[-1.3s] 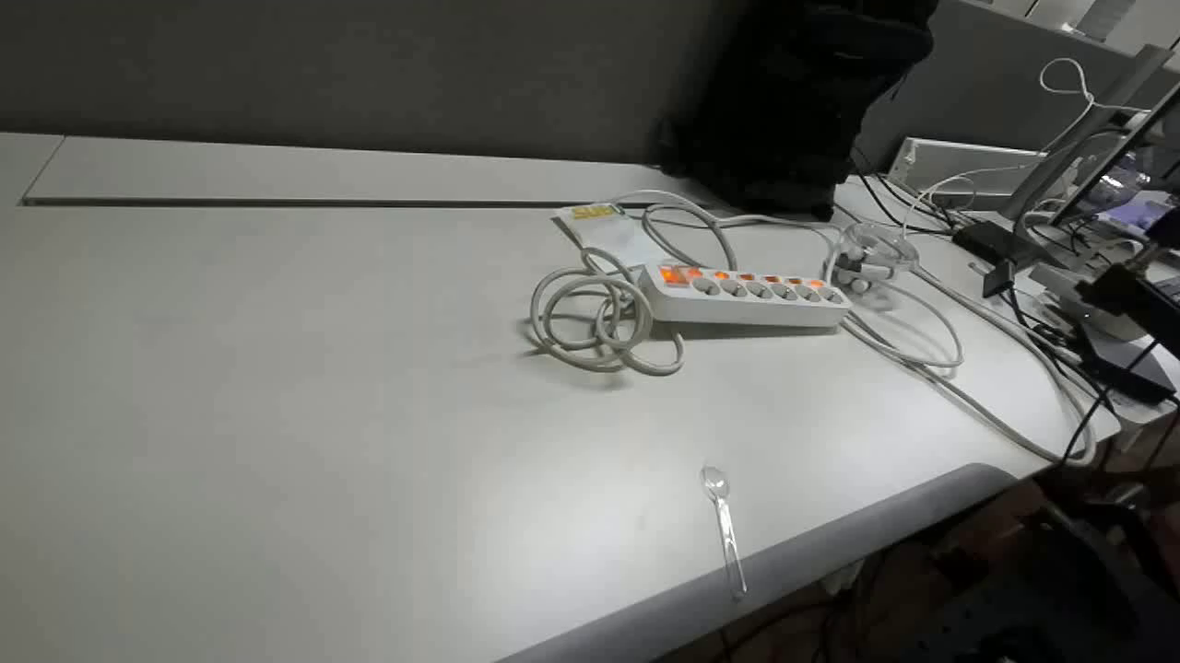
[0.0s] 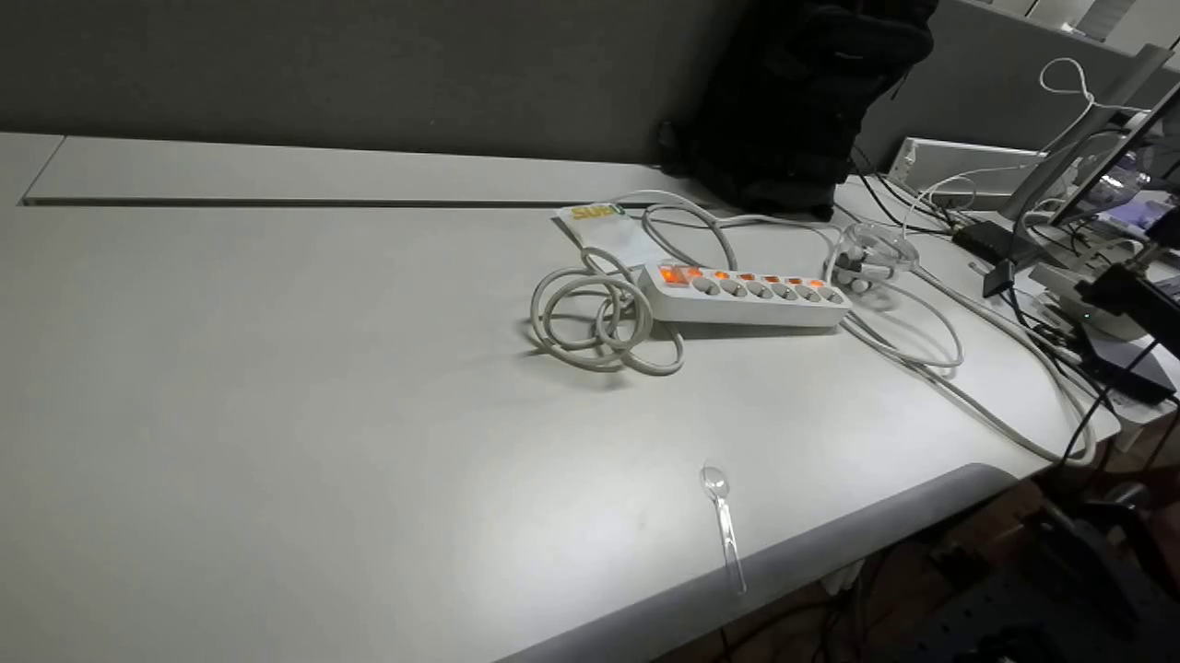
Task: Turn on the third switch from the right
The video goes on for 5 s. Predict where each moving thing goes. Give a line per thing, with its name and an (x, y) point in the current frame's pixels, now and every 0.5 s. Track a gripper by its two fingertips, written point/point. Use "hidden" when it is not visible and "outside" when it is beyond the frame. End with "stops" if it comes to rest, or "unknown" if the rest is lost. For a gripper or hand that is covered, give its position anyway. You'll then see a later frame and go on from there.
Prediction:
gripper: outside (966, 31)/(897, 11) (884, 175)/(852, 169) (852, 205)/(851, 205) (848, 207)/(847, 207) (824, 245)/(824, 245) (802, 267)/(801, 267) (791, 267)/(791, 266) (785, 274)/(784, 274) stops

